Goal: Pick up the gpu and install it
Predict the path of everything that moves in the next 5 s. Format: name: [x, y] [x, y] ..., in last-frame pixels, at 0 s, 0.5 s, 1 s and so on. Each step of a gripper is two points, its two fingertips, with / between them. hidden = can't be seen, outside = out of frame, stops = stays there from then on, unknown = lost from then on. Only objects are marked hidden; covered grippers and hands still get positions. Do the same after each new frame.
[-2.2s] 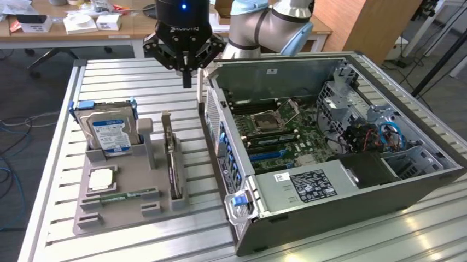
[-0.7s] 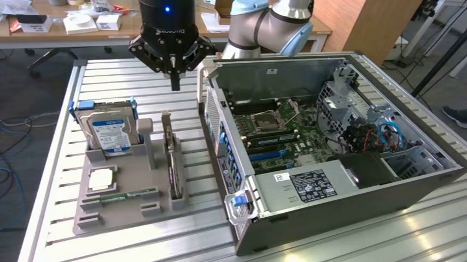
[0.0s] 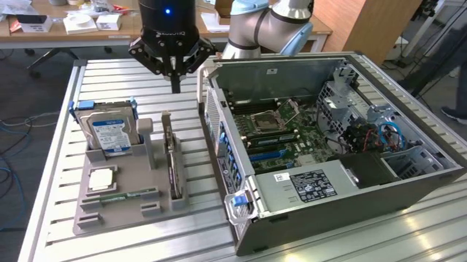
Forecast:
gripper: [177, 90]/[177, 90] [177, 94]/[177, 94] [176, 98]/[176, 98] [175, 103]/[175, 103] [174, 107]/[174, 107] [173, 110]/[173, 110] [173, 112]/[173, 112] [173, 112]/[173, 112] [173, 112]/[173, 112] [176, 112]/[170, 112] [179, 112]/[166, 113]

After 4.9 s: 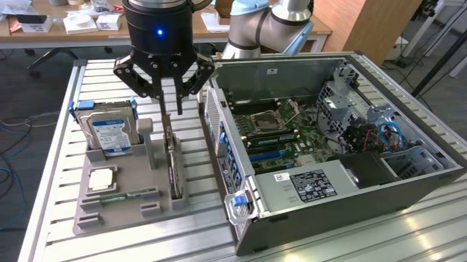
gripper: [178, 112]/[167, 113] [183, 111]/[162, 112] [185, 111]/[161, 113] [185, 114]/[161, 116] [185, 118]/[161, 120] [184, 122]/[161, 123] [184, 125]/[161, 127] [184, 129]/[162, 130] [184, 132]/[162, 134] [184, 135]/[162, 137] [183, 138]/[162, 139]

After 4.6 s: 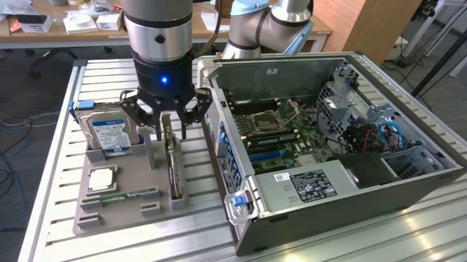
gripper: [184, 136]/[162, 137] [183, 138]/[162, 140] [183, 140]/[162, 142] [183, 141]/[162, 142] [180, 141]/[159, 143] [180, 142]/[159, 144] [180, 145]/[159, 147] [181, 148]/[160, 150] [181, 151]/[160, 152] stops

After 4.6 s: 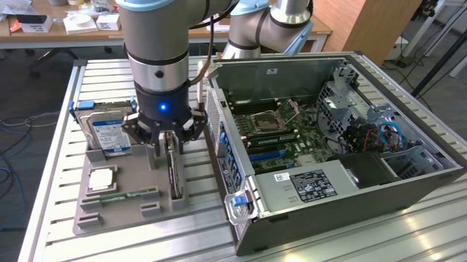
gripper: [181, 151]/[161, 153] [181, 153]/[161, 155] [181, 155]/[161, 157] [181, 157]/[162, 158] [182, 158]/[162, 160] [182, 160]/[162, 162] stops

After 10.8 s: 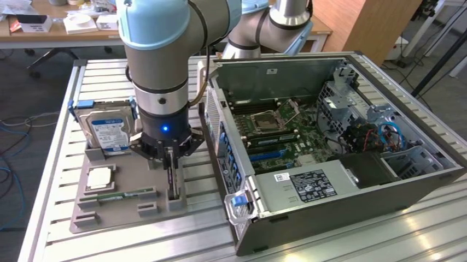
graphics card: [171, 162] [171, 161] [171, 158] [170, 154] [169, 150] [168, 144] [167, 137] [166, 130] [165, 122] [164, 114] [163, 109]
gripper: [176, 165]/[168, 166] [176, 165]/[168, 165] [176, 162]/[167, 163] [175, 158]/[167, 159] [174, 153]/[166, 154] [174, 146]/[165, 147] [173, 138]/[164, 139] [172, 130]/[162, 131] [171, 122]/[161, 123] [170, 114]/[160, 114] [169, 106]/[159, 106]

